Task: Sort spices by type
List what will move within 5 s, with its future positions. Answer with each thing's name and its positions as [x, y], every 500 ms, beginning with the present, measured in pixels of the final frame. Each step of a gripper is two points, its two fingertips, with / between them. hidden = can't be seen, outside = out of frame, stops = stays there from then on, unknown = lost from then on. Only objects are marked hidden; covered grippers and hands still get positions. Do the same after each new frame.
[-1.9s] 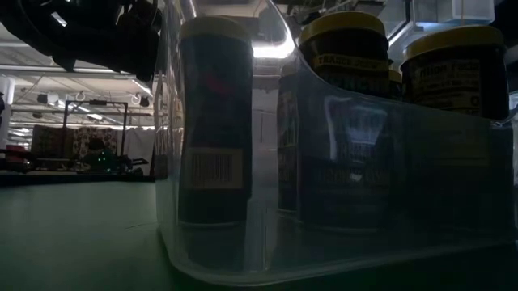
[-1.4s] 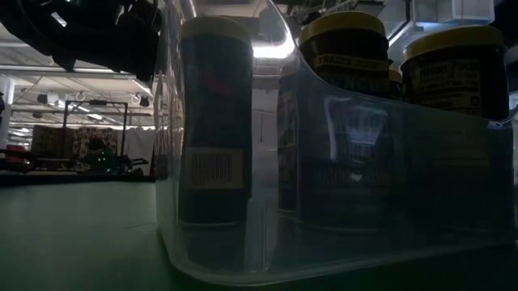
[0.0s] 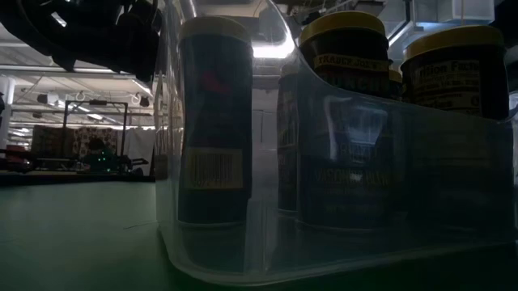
dark spice jar with yellow lid: [215, 121] [215, 121] [215, 121] [219, 121] [225, 121] [229, 121] [232, 120] stops
dark spice jar with yellow lid: [345, 121] [345, 121] [345, 121] [334, 119] [329, 121] [328, 121] [331, 121] [328, 121] stops
dark spice jar with yellow lid: [457, 129] [457, 129] [457, 129] [451, 131] [440, 134] [430, 137] [423, 139] hidden hidden hidden hidden
dark spice jar with yellow lid: hidden hidden [437, 18] [427, 33] [438, 43] [443, 57] [447, 77] [437, 97] [427, 118] stops
robot's right gripper: outside outside outside outside/[459, 16] outside/[456, 51] [434, 45]/[461, 81] [431, 76]/[460, 106] [437, 102]/[466, 128] [436, 91]/[477, 132] outside/[499, 57] outside

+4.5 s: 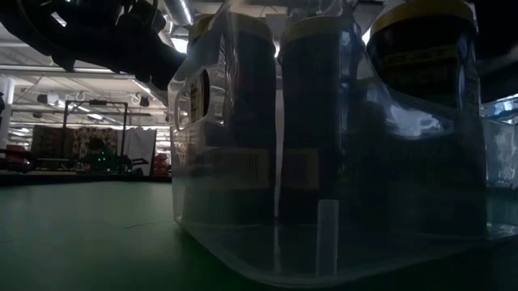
robot's right gripper: outside/[499, 57] outside outside outside outside outside outside outside outside outside outside

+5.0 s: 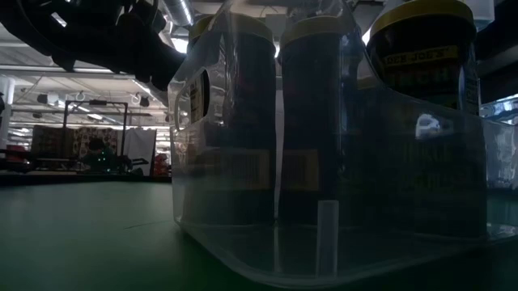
robot's right gripper: outside outside outside outside outside outside outside outside [511, 82]/outside [392, 75]/[417, 70] [393, 90]/[415, 82]

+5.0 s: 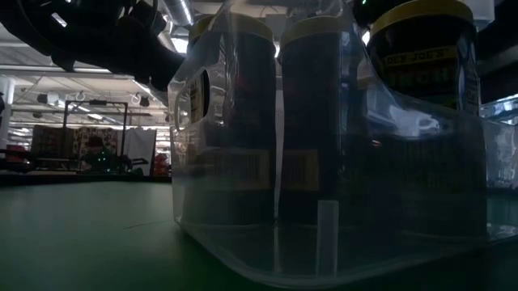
robot's left gripper: [205, 81]/[198, 72] [205, 82]/[198, 73] [204, 85]/[197, 76] [204, 86]/[196, 77] [204, 86]/[196, 77] [204, 86]/[196, 77] [204, 86]/[196, 77] [204, 86]/[196, 77] [203, 86]/[196, 77] [204, 82]/[198, 69] [186, 72]/[184, 67]
robot's right gripper: [393, 90]/[415, 82] [391, 123]/[412, 116] [387, 149]/[409, 143] [380, 151]/[409, 143] [383, 134]/[410, 127] [395, 116]/[417, 113] [420, 129]/[421, 129] [414, 138]/[416, 137] [407, 136]/[409, 135] [380, 117]/[382, 116] [342, 106]/[343, 106]

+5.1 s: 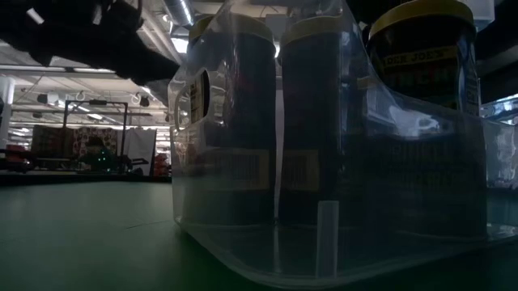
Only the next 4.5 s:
robot's left gripper: [183, 72]/[181, 68] [167, 62]/[167, 61] [162, 53]/[161, 52] [155, 48]/[155, 48] [140, 65]/[140, 65] [134, 69]/[134, 69] [135, 72]/[135, 71] stops
robot's right gripper: [336, 103]/[337, 103] [351, 92]/[351, 93] [380, 82]/[380, 84] [387, 79]/[386, 81] [388, 81]/[387, 82] [395, 80]/[394, 82] [405, 80]/[403, 81] stops

